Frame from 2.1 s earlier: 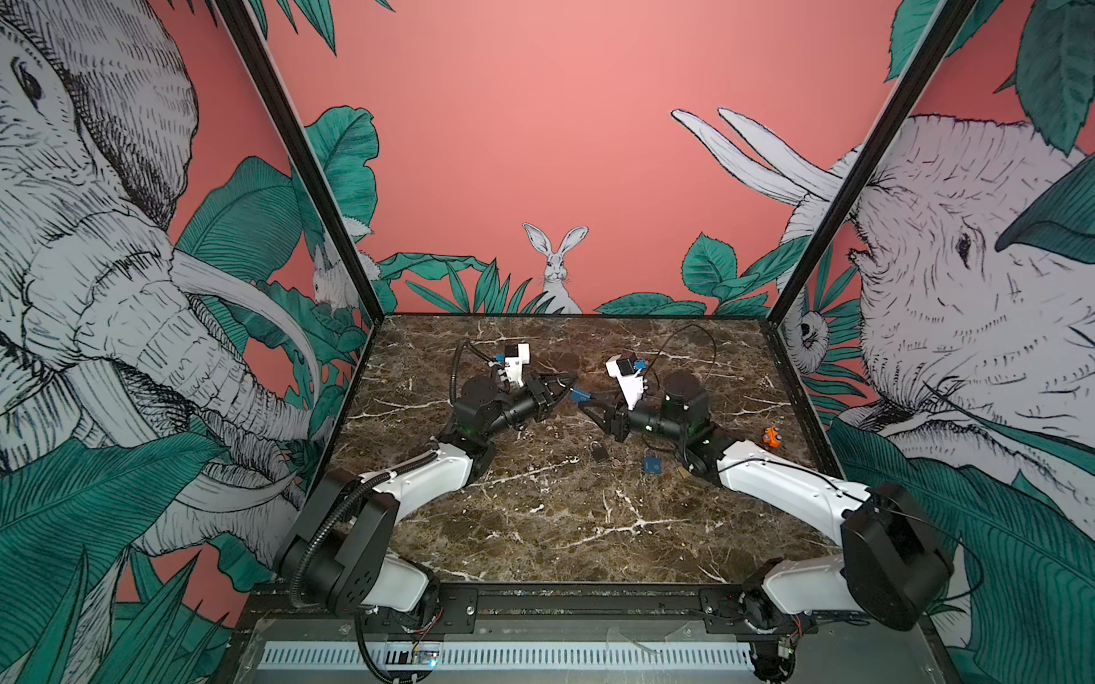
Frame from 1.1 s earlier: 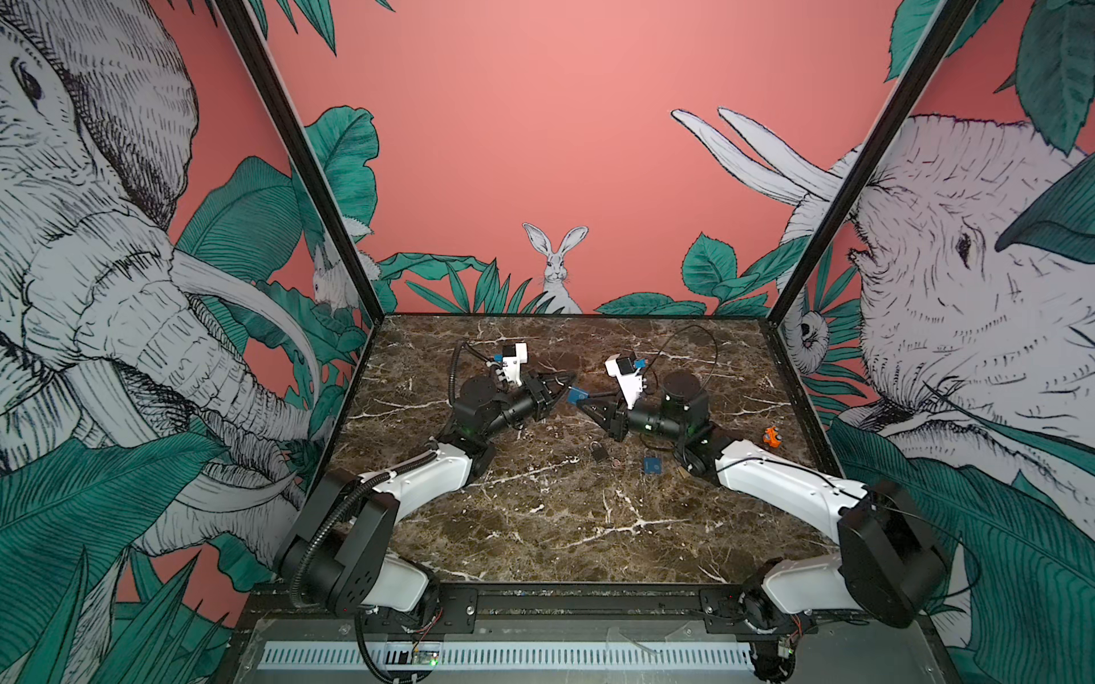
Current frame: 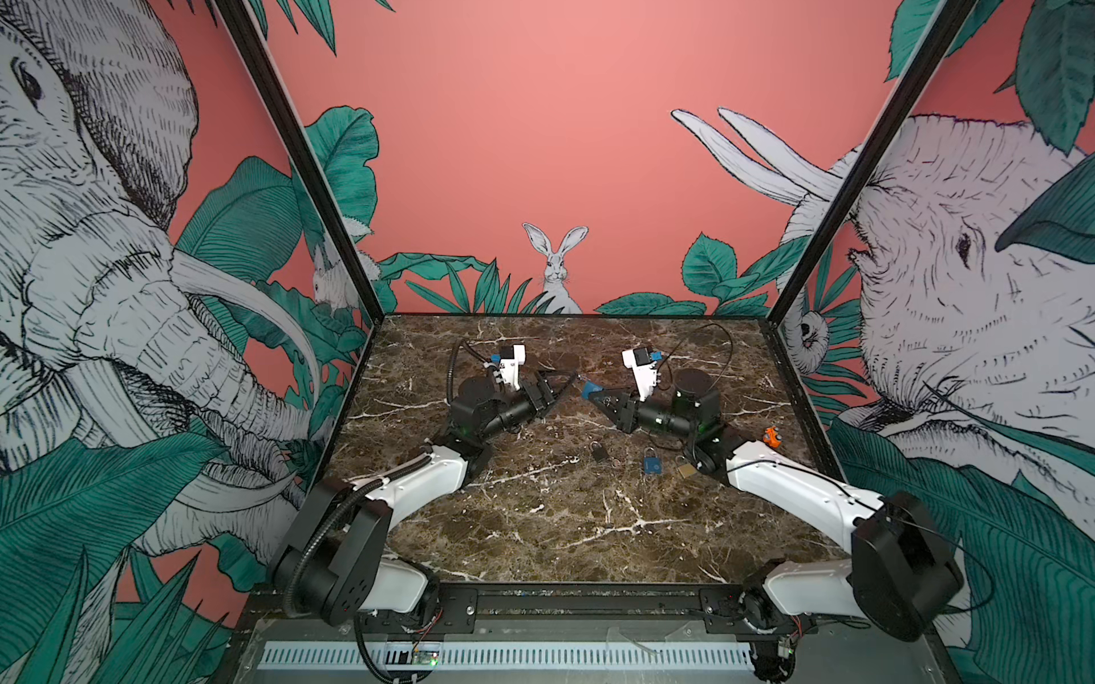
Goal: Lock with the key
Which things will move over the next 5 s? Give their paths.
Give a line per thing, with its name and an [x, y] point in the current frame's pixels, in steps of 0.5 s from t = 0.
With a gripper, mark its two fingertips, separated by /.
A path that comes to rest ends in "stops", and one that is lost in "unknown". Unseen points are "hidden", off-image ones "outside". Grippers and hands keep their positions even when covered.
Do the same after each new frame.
blue padlock: [589, 388] [599, 419] [604, 417] [602, 414] [606, 405] stops
robot's left gripper: [565, 386]/[574, 373] [552, 371]/[570, 368] [567, 370]/[583, 374] [593, 384]/[601, 388] [598, 389]/[603, 392] [601, 392]/[603, 393] stops
robot's right gripper: [589, 397]/[591, 396] [600, 426]/[602, 425] [607, 422]/[608, 422] [605, 418]/[606, 418] [609, 410]/[610, 411] [611, 406]/[612, 407] [615, 400]/[615, 400] stops

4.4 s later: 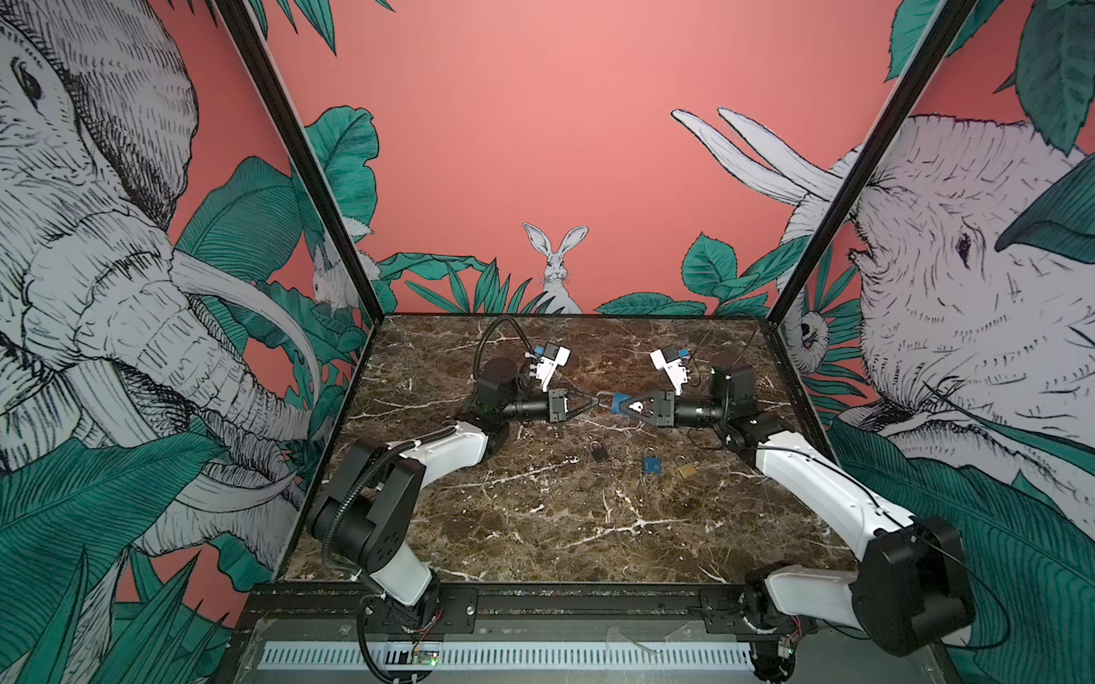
robot's left gripper: [598, 402]/[598, 402] [599, 398]/[599, 398] [600, 402]/[601, 402] [591, 403]/[591, 403] [581, 400]/[581, 400] [568, 388]/[584, 391] [595, 394]/[601, 403] [606, 402]/[609, 407] [617, 407]/[618, 411] stops

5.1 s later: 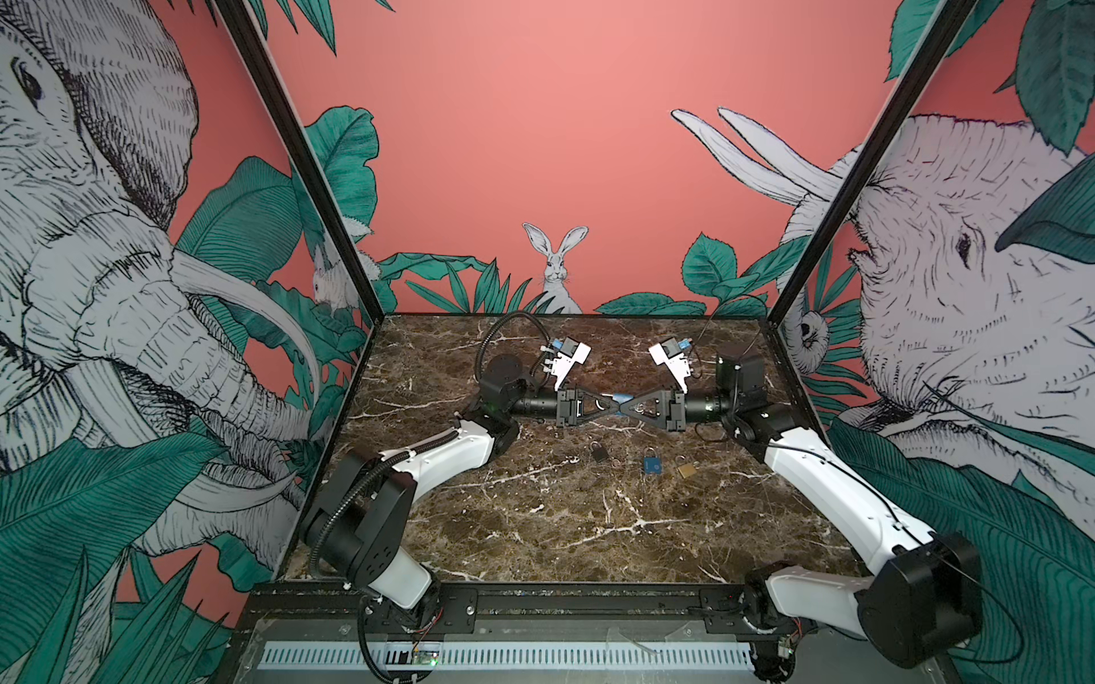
blue padlock: [618, 402] [613, 402] [611, 401] [611, 400] [607, 398] [600, 394] [594, 390] [587, 425] [566, 479] [556, 475] [550, 469]
robot's left gripper: [618, 406]/[618, 407] [610, 402]/[610, 404] [609, 401]/[610, 402] [609, 401]/[610, 402] [609, 401]/[610, 402] [608, 404]/[609, 406] [593, 390]/[593, 391] [591, 410]/[594, 411] [565, 476]/[568, 479] [554, 469]/[556, 472] [536, 439]/[549, 457]
robot's right gripper: [621, 409]/[621, 408] [624, 409]/[625, 407] [627, 406]/[628, 404] [626, 403]/[627, 402] [628, 401]/[628, 401] [630, 403]/[630, 403] [641, 399]/[641, 399] [644, 401]/[644, 401] [612, 426]/[612, 426] [601, 437]/[601, 437] [594, 456]/[594, 456]

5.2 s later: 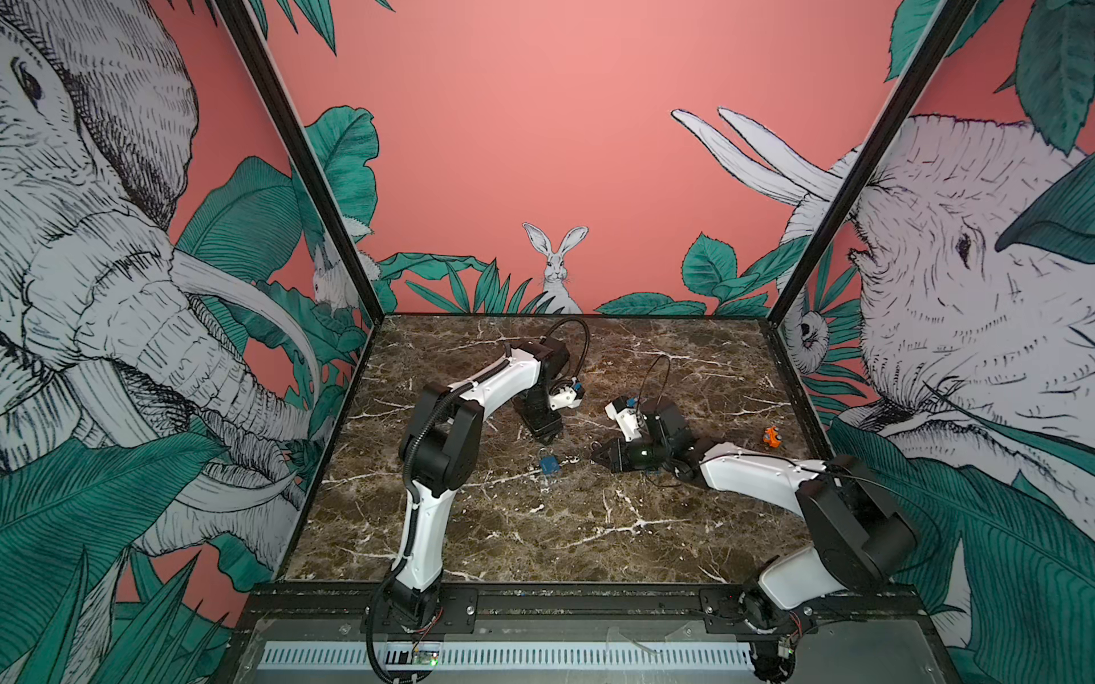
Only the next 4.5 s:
robot's left gripper: [535, 425]/[549, 444] [500, 380]/[536, 400] [478, 396]/[521, 402] [477, 401]/[519, 407] [445, 407]/[489, 409] [407, 418]/[449, 414] [418, 410]/[459, 410] stops
robot's right gripper: [591, 457]/[591, 457] [587, 446]/[587, 446] [572, 442]/[572, 442] [573, 446]/[580, 447] [589, 407]/[627, 395] [646, 396]/[688, 389] [709, 398]/[754, 402] [713, 418]/[755, 423] [712, 410]/[752, 415] [711, 407]/[751, 413]

